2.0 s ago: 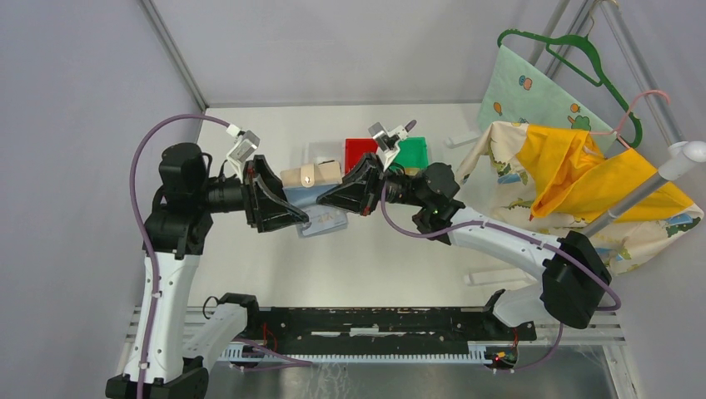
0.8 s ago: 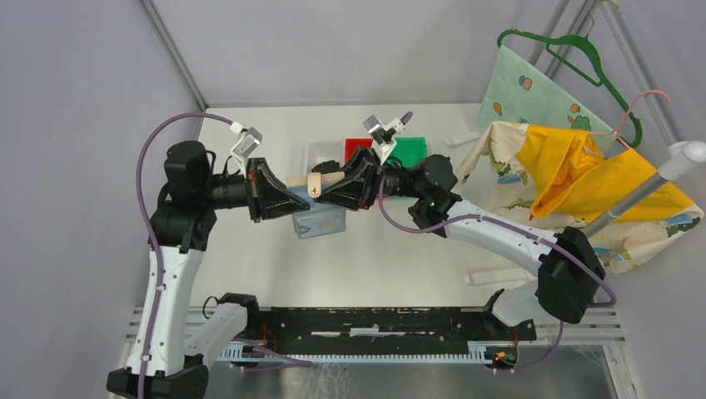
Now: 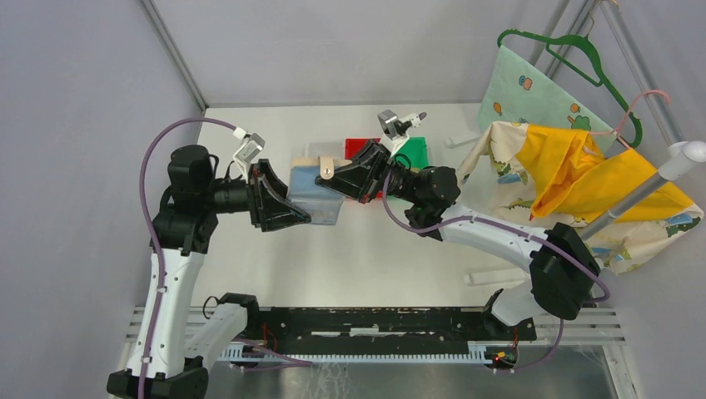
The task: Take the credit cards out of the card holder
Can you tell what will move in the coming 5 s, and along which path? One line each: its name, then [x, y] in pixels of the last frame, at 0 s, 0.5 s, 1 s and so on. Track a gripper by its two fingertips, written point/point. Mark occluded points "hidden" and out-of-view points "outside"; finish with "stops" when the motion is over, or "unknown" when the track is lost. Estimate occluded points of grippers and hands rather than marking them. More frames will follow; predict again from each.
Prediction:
tan card holder with blue sleeves: [316, 192] [314, 195] [313, 199] [313, 203] [316, 197] [320, 193] [323, 193] [324, 195] [324, 196] [324, 199] [325, 211]
silver credit card: [313, 212] [311, 213] [309, 216] [307, 218] [304, 208] [302, 199] [308, 199] [307, 199] [307, 200] [308, 202] [307, 215]
robot's right gripper: [315, 178]/[315, 178] [320, 189]/[321, 177] [312, 197]/[315, 179] [316, 198]/[316, 195] [321, 208]/[321, 207] [330, 194]/[330, 194] [335, 192]/[335, 192] [333, 195]/[333, 194] [335, 198]/[335, 197] [340, 202]/[341, 189] [331, 200]/[331, 200]

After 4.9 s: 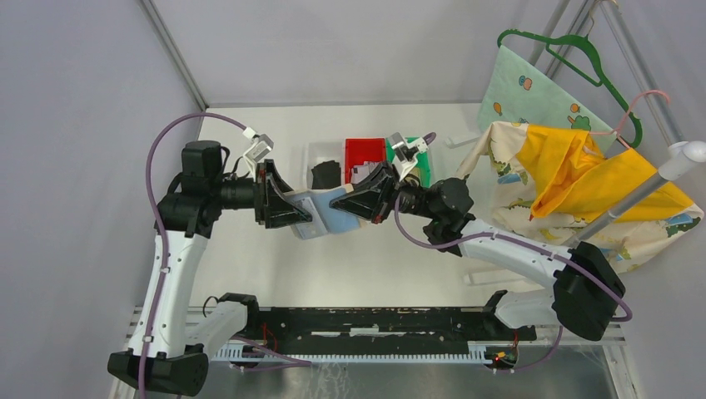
tan card holder with blue sleeves: [324, 212] [327, 209] [330, 202] [329, 201] [327, 202] [327, 199] [327, 196] [323, 201] stops
silver credit card: [307, 216] [311, 211] [312, 203] [314, 203] [310, 202] [309, 199] [309, 196] [306, 200] stops
robot's left gripper: [311, 205]/[312, 216] [311, 209]/[311, 221] [311, 199]/[313, 209] [311, 200]/[312, 208] [313, 200]/[314, 205] [313, 204]/[314, 207] [311, 197]/[312, 200] [304, 204]/[307, 206] stops
robot's right gripper: [331, 199]/[331, 199] [343, 195]/[343, 195] [345, 189]/[345, 189] [344, 187]/[344, 187] [342, 189]/[342, 189] [341, 190]/[341, 190] [357, 184]/[362, 167] [347, 186]/[356, 173] [322, 216]/[325, 206] [320, 216]/[321, 206] [317, 213]/[317, 209]

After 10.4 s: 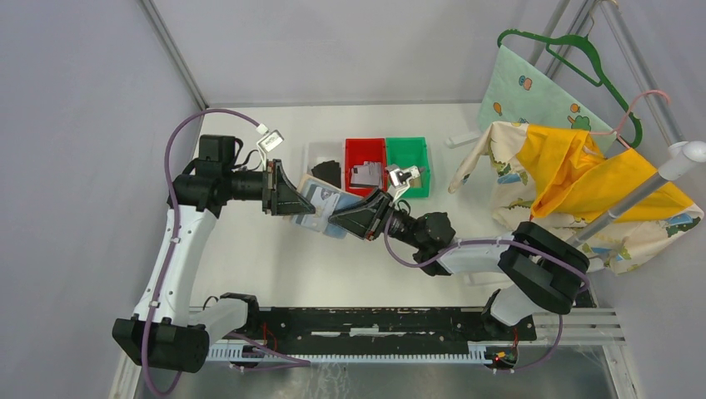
tan card holder with blue sleeves: [325, 207] [325, 206] [325, 205] [320, 201] [310, 197] [311, 198] [314, 199] [314, 199] [317, 203] [321, 210] [323, 220]
silver credit card: [318, 207] [317, 206] [322, 205] [348, 201] [375, 173] [370, 171] stops
robot's left gripper: [315, 207]/[316, 209] [314, 206]/[315, 208] [314, 204]/[315, 206] [311, 198]/[313, 200] [299, 195]/[303, 198] [300, 197]/[304, 199] [302, 197]/[306, 200] [302, 197]/[305, 200] [304, 196]/[308, 199] [309, 205]/[310, 209] [309, 217]/[309, 221]
robot's right gripper: [329, 216]/[329, 213] [326, 213]/[325, 210] [328, 210]/[328, 210] [358, 205]/[358, 205] [383, 178]/[383, 178] [375, 173]/[375, 173] [371, 172]/[371, 172] [368, 174]/[374, 173] [365, 157]/[386, 150] [351, 207]/[358, 187] [339, 222]/[343, 201]

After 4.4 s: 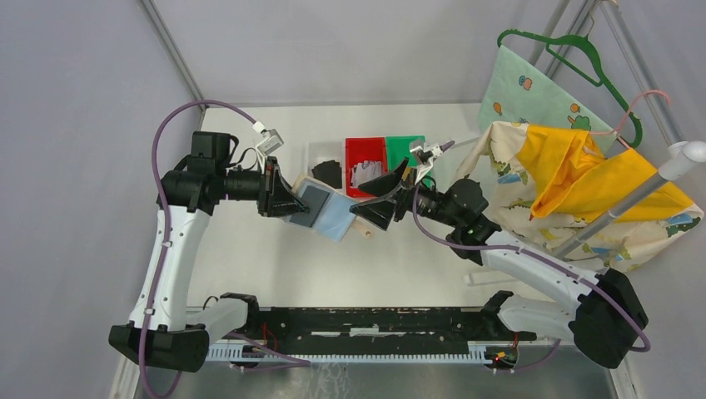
tan card holder with blue sleeves: [321, 208] [323, 219] [320, 223] [318, 224] [320, 228] [320, 227] [322, 228] [325, 232] [327, 238] stops
robot's left gripper: [308, 205]/[310, 208] [309, 216]/[310, 220] [308, 217]/[308, 222] [305, 208]/[309, 218] [306, 219]/[307, 225] [306, 219]/[307, 224] [308, 218]/[309, 223] [310, 219]/[310, 227] [311, 224]/[310, 230] [311, 226]/[310, 230] [306, 219]/[307, 222]
robot's right gripper: [351, 205]/[359, 186] [341, 221]/[346, 200] [325, 224]/[326, 220] [326, 223]/[326, 223] [327, 223]/[327, 223] [327, 226]/[327, 223] [319, 227]/[319, 216] [318, 227]/[318, 226] [322, 234]/[321, 231] stops

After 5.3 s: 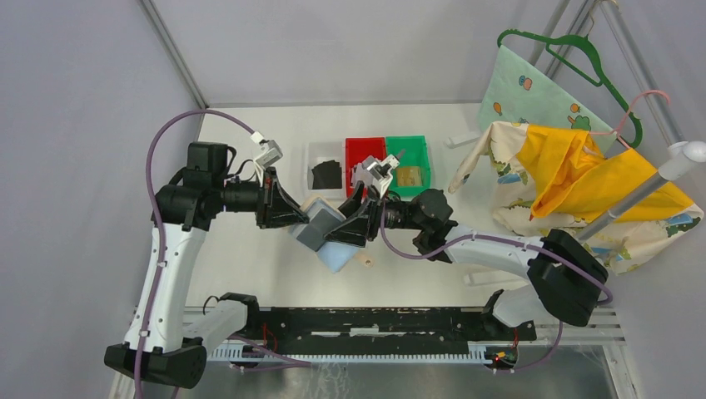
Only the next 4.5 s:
tan card holder with blue sleeves: [325, 234] [321, 232] [319, 230] [319, 229] [319, 228] [319, 227] [319, 223] [327, 228] [315, 223] [312, 220]
robot's left gripper: [306, 213]/[308, 216] [304, 210]/[306, 213] [304, 210]/[305, 213] [305, 209]/[306, 212] [305, 208]/[306, 210] [305, 208]/[305, 209] [298, 197]/[302, 201] [310, 224]/[310, 230] [301, 212]/[309, 239] [295, 201]/[307, 223]
robot's right gripper: [323, 237]/[320, 226] [332, 239]/[331, 234] [325, 231]/[326, 231] [327, 228]/[327, 228] [329, 229]/[329, 228] [325, 222]/[325, 221] [327, 226]/[327, 226] [330, 221]/[330, 221] [321, 214]/[322, 214] [319, 216]/[320, 216]

